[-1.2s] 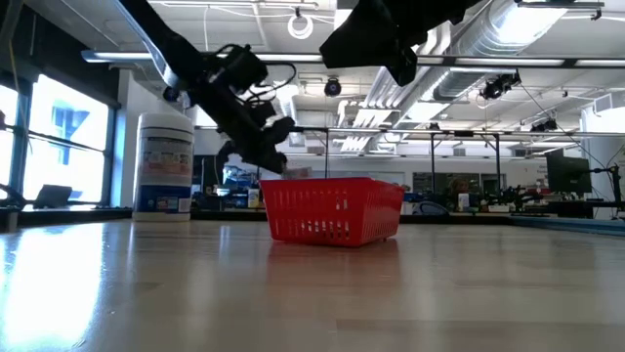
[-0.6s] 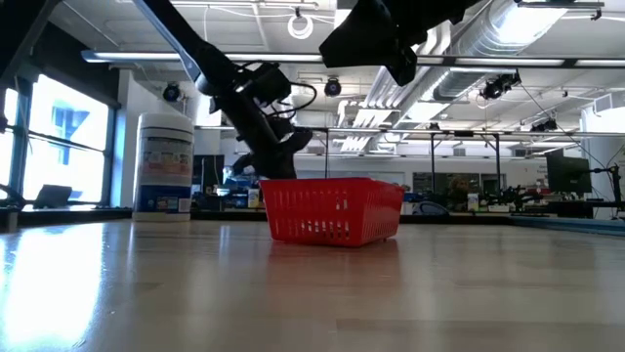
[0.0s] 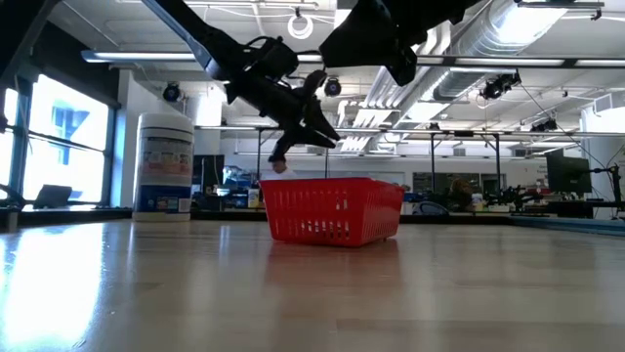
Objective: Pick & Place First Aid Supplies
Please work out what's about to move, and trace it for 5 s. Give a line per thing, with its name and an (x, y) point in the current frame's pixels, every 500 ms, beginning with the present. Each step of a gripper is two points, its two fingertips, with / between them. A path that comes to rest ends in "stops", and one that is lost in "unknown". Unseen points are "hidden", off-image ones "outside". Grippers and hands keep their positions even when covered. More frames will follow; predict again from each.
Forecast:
robot's left gripper: (331, 146)/(335, 141) (329, 99)/(333, 93) (300, 69)/(306, 64) (223, 74)/(226, 68) (169, 115)/(170, 110) (162, 128)/(162, 126) (155, 139)/(156, 138) (163, 126)/(165, 124) (168, 103)/(168, 100) (169, 105)/(169, 102) (170, 124)/(169, 122)
robot's right gripper: (320, 52)/(323, 62) (320, 52)/(323, 61) (320, 52)/(323, 62) (319, 51)/(322, 60) (332, 45)/(335, 53) (365, 44)/(367, 49) (450, 25)/(447, 34) (487, 73)/(483, 80) (487, 84)/(483, 92) stops

